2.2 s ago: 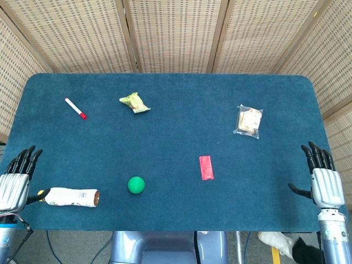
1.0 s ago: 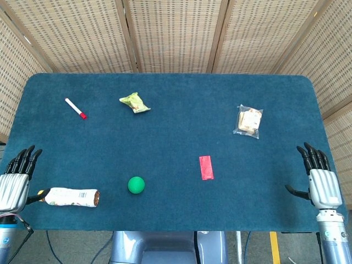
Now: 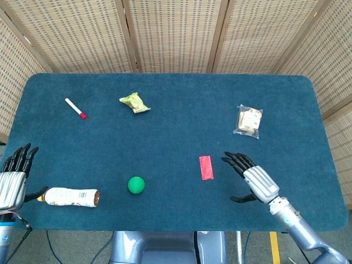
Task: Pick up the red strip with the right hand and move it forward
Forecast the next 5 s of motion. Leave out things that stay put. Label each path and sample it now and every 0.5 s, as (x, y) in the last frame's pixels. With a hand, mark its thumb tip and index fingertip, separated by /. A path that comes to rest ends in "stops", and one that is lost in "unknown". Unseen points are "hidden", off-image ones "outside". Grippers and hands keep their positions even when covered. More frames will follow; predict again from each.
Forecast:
right robot hand: (230, 198)/(221, 158) (212, 196)/(203, 160) (207, 189)/(200, 155) (204, 187)/(197, 154) (204, 183)/(198, 152) (203, 182)/(198, 151) (204, 181)/(198, 151) (205, 181)/(200, 151) (206, 170)/(200, 144) (207, 170)/(201, 142) (207, 178)/(201, 148)

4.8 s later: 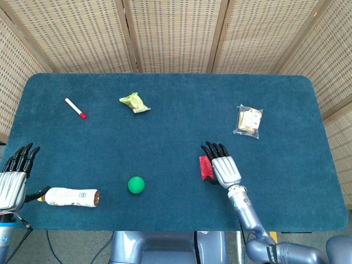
red strip: (206, 168) (206, 168) (206, 168) (206, 166) (206, 166) (206, 166) (206, 166) (206, 166) (205, 164) (203, 158) (205, 149)
right robot hand: (206, 177)/(201, 146) (207, 179)/(201, 150) (207, 179)/(202, 152) (205, 175)/(201, 151) (207, 177)/(206, 168) (207, 176)/(207, 170) (208, 176)/(208, 172) (208, 175)/(209, 174) (207, 171)/(207, 169) (204, 158)/(204, 156) (207, 149)/(208, 147)

